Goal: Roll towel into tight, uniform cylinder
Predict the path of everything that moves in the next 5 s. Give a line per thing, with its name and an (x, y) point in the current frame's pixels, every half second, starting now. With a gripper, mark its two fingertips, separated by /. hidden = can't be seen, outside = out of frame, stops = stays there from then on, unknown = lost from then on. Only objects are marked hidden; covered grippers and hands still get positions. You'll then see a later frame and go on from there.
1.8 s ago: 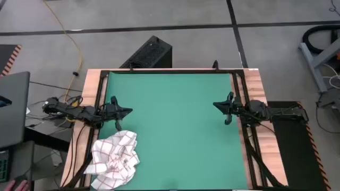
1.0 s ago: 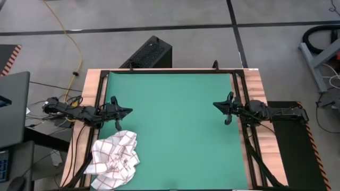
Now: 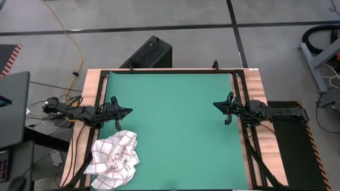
robot's left gripper: (132, 109)/(132, 109) (131, 106)/(131, 106) (132, 107)/(132, 107) (130, 103)/(130, 103) (130, 102)/(130, 102) (129, 107)/(129, 109) (137, 108)/(137, 113) (130, 134)/(131, 138) (124, 163)/(124, 168) (125, 174)/(123, 178) (128, 172)/(125, 177)

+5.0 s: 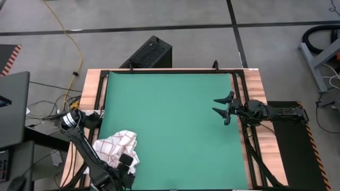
white towel with red checks: (114, 160) (114, 160) (114, 160) (114, 160) (114, 160) (114, 160) (115, 159) (119, 158) (131, 155) (138, 148) (138, 144)
robot's left gripper: (128, 172)/(125, 177) (128, 175)/(126, 180) (129, 175)/(127, 179) (130, 175)/(127, 182) (129, 172)/(126, 179) (129, 172)/(127, 177) (131, 167)/(131, 167) (150, 139)/(150, 139) (157, 119)/(157, 119) (159, 103)/(159, 103) (145, 89)/(145, 89)
robot's right gripper: (211, 108)/(213, 100) (211, 108)/(213, 100) (211, 108)/(213, 100) (211, 108)/(213, 100) (211, 108)/(213, 100) (211, 108)/(213, 100) (211, 108)/(213, 100) (212, 106)/(213, 99) (203, 109)/(204, 101) (185, 124)/(187, 117) (173, 136)/(174, 128)

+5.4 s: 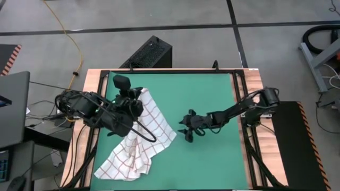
white towel with red checks: (137, 140) (137, 140) (137, 140) (140, 137) (145, 132) (153, 118) (162, 97) (172, 75) (180, 80) (179, 72) (173, 39)
robot's left gripper: (143, 87)/(143, 87) (144, 87)/(144, 87) (144, 87)/(144, 87) (144, 87)/(144, 87) (144, 88)/(144, 88) (145, 70)/(145, 70) (145, 18)/(145, 18) (120, 9)/(120, 9) (132, 83)/(132, 83) (142, 36)/(142, 36) outside
robot's right gripper: (177, 131)/(179, 123) (175, 133)/(175, 125) (168, 134)/(167, 127) (169, 135)/(169, 133) (175, 122)/(175, 122) (207, 80)/(208, 80) (240, 35)/(241, 34) (242, 26)/(243, 25) (221, 72)/(221, 72) (227, 37)/(227, 36) outside

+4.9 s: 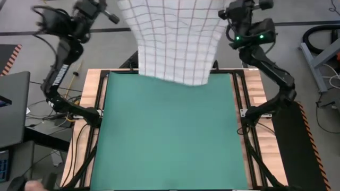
white towel with red checks: (174, 37) (169, 46) (165, 55) (169, 68) (170, 83) (172, 93) (173, 102) (172, 113) (169, 126) (168, 123) (168, 113)
robot's left gripper: outside (123, 28)/(123, 28) (119, 42)/(119, 42) (119, 70)/(119, 70) (116, 95)/(116, 95) (128, 90)/(128, 90) (144, 126)/(144, 126) (140, 150)/(140, 150) (131, 170)/(131, 170) (123, 158)/(123, 158) (130, 114)/(130, 114)
robot's right gripper: outside (222, 16)/(222, 15) (213, 37)/(214, 36) (216, 65)/(216, 65) (212, 103)/(213, 103) (207, 111)/(207, 111) (208, 122)/(208, 122) (206, 139)/(206, 139) (205, 157)/(205, 157) (202, 139)/(202, 139) (200, 101)/(200, 101)

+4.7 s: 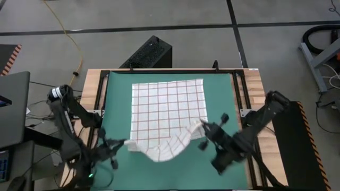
white towel with red checks: (167, 118) (169, 110) (169, 108) (169, 107) stops
robot's left gripper: (129, 142)/(129, 142) (128, 106)/(128, 106) (127, 103)/(127, 103) (127, 102)/(127, 102) (127, 96)/(127, 96) (128, 95)/(128, 95) (131, 93)/(131, 93) (132, 93)/(132, 93) (131, 92)/(131, 92) (135, 92)/(135, 92) (139, 99)/(139, 99)
robot's right gripper: (199, 120)/(199, 120) (202, 94)/(202, 94) (205, 87)/(205, 87) (205, 84)/(206, 83) (203, 82)/(203, 81) (202, 80)/(203, 80) (202, 77)/(202, 77) (199, 83)/(200, 82) (200, 83)/(200, 83) (203, 83)/(203, 83) (208, 87)/(208, 87)

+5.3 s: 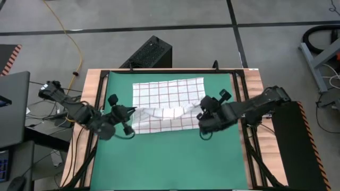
robot's left gripper: (138, 107)/(138, 107) (133, 117)/(133, 117) (132, 107)/(132, 107) (135, 102)/(135, 102) (137, 99)/(137, 99) (137, 92)/(137, 92) (138, 95)/(138, 95) (138, 106)/(138, 106) (135, 106)/(135, 106) (134, 99)/(134, 99) (131, 97)/(131, 97)
robot's right gripper: (206, 98)/(206, 98) (206, 112)/(206, 112) (206, 101)/(206, 101) (209, 105)/(210, 105) (209, 108)/(209, 107) (211, 92)/(211, 92) (210, 93)/(210, 92) (209, 97)/(209, 96) (209, 96)/(209, 96) (209, 93)/(209, 93) (207, 91)/(207, 91)

